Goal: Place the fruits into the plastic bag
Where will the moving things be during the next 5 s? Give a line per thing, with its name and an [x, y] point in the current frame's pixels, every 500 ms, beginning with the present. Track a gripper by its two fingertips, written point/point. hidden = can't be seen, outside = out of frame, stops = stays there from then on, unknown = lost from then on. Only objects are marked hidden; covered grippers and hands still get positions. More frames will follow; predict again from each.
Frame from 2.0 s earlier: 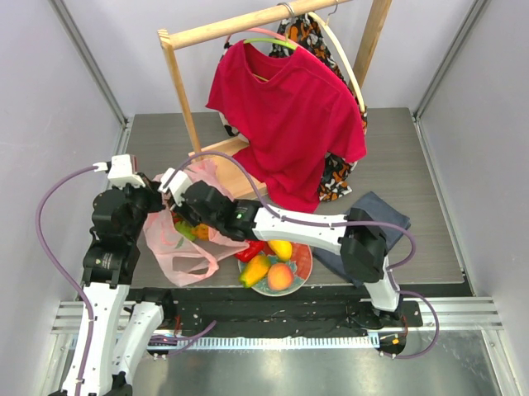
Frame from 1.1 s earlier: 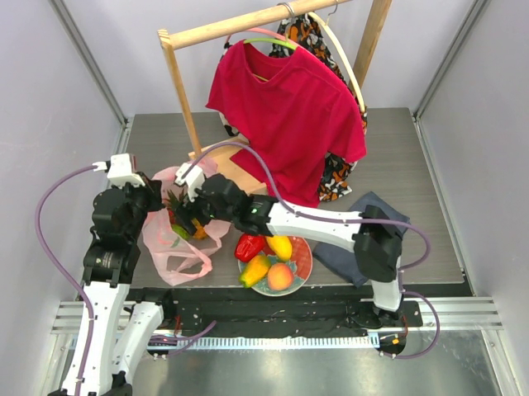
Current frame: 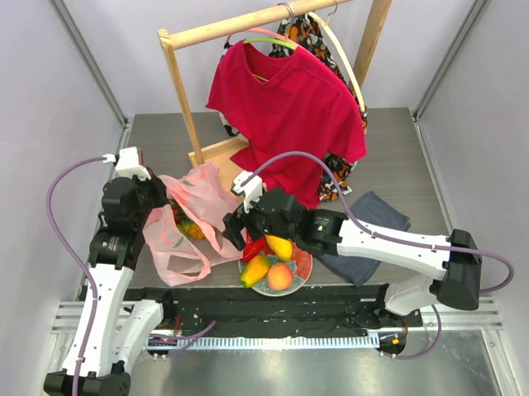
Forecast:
pink plastic bag: [191, 225] [188, 223] [176, 214] [187, 218] [191, 216] stops
toy pineapple: [188, 223] [186, 223] [179, 225] [188, 228] [194, 226] hidden hidden hidden [197, 235] [199, 226] [199, 225]
green fruit: [183, 232] [180, 234] [169, 243] hidden hidden hidden hidden hidden hidden hidden hidden
robot's left gripper: [163, 180]/[163, 180] [163, 180]/[164, 180] [147, 154]/[147, 154] [165, 176]/[167, 176] [140, 176]/[174, 174] [167, 214]/[193, 212] [184, 232]/[205, 230] [201, 227]/[219, 224] [211, 214]/[212, 214] [156, 176]/[157, 176] [162, 185]/[163, 185]
robot's right gripper: [223, 233]/[243, 211] [227, 244]/[237, 231] [192, 219]/[192, 218] [201, 190]/[201, 190] [201, 186]/[202, 186] [203, 179]/[203, 179] [202, 179]/[202, 179] [202, 180]/[203, 180] [204, 182]/[205, 182] [214, 175]/[215, 175] [218, 180]/[237, 172]

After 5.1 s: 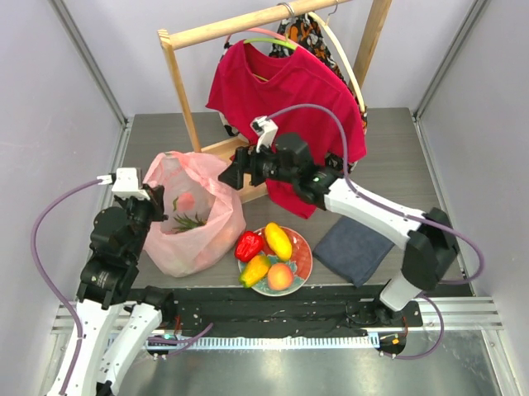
yellow mango: [279, 242] [279, 242] [279, 242] [279, 242] [282, 240] [287, 231] [272, 194] [210, 187] [184, 193] [189, 212] [208, 208]
robot's right gripper: [219, 178]/[239, 169] [259, 190]/[283, 180] [272, 232]/[296, 222] [272, 243]/[293, 232] [274, 241]/[290, 233] [282, 235]/[299, 226] [268, 195]/[285, 186] [198, 192]/[212, 175] [174, 199]/[188, 183] [181, 213]/[195, 200] [204, 209]/[219, 197]

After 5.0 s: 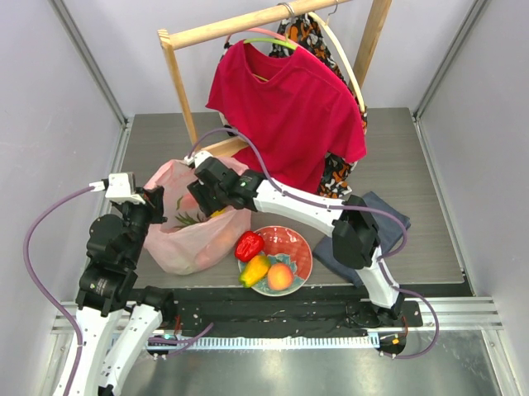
yellow mango: [208, 208] [206, 212] stops
orange peach: [280, 276] [280, 276] [280, 276] [280, 276] [280, 276] [280, 276] [280, 276] [280, 276] [280, 276] hidden [286, 261]
robot's right gripper: [204, 209]/[219, 197] [197, 219]/[216, 203] [191, 227]/[211, 209] [171, 236]/[185, 214] [189, 220]/[204, 193] [262, 201]/[288, 186] [266, 263]/[290, 247] [266, 273]/[291, 257] [268, 279]/[292, 263] [272, 280]/[292, 267] [276, 267]/[299, 256]

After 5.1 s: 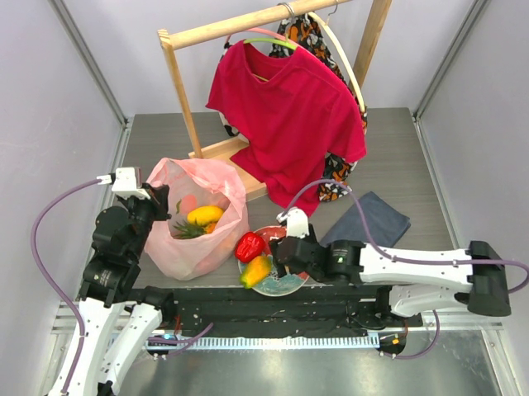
orange peach: [286, 261] [225, 222] [192, 200] [198, 213] [195, 217] [190, 219] [192, 208] [192, 202] stops
robot's right gripper: [277, 261]/[299, 250] [217, 229]/[238, 211] [180, 205]/[198, 186] [197, 220]/[214, 202] [194, 235]/[211, 214] [192, 238]/[212, 215] [188, 233]/[208, 209] [171, 243]/[186, 217] [172, 272]/[182, 241] [226, 236]/[251, 214] [248, 261]/[273, 246]

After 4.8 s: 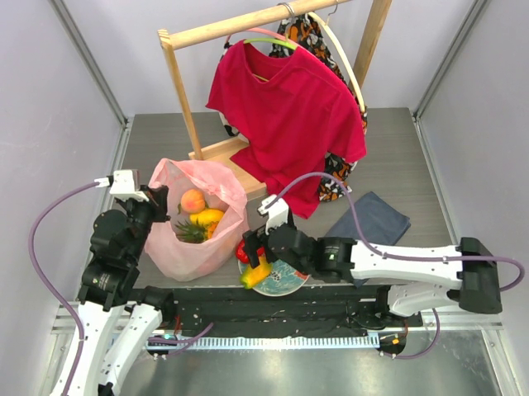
yellow-green papaya: [256, 271] [256, 273] [262, 277] [269, 279] [276, 277] [287, 260] [280, 210] [239, 190] [197, 202] [201, 198] [200, 209]
robot's right gripper: [244, 247]/[271, 231] [245, 270]/[270, 256] [248, 273]/[275, 261] [256, 273]/[284, 265] [265, 279]/[287, 275] [277, 262]/[298, 259] [279, 219]/[300, 215] [228, 198]/[247, 185] [191, 213]/[207, 192] [199, 209]/[212, 189] [194, 223]/[205, 205]

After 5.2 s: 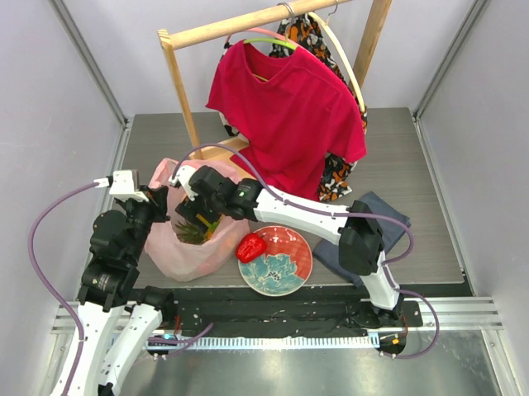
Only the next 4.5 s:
red bell pepper: [251, 247] [251, 247] [251, 247] [251, 247] [251, 247] [251, 248] [251, 248] [251, 247] [268, 249] [272, 249]
robot's right gripper: [195, 225]/[209, 203] [192, 227]/[208, 204] [177, 231]/[186, 203] [232, 226]/[251, 200] [247, 235]/[271, 219] [249, 242]/[270, 227] [247, 250]/[262, 238] [251, 244]/[259, 238] [269, 246]/[277, 240] [274, 244]/[282, 239]

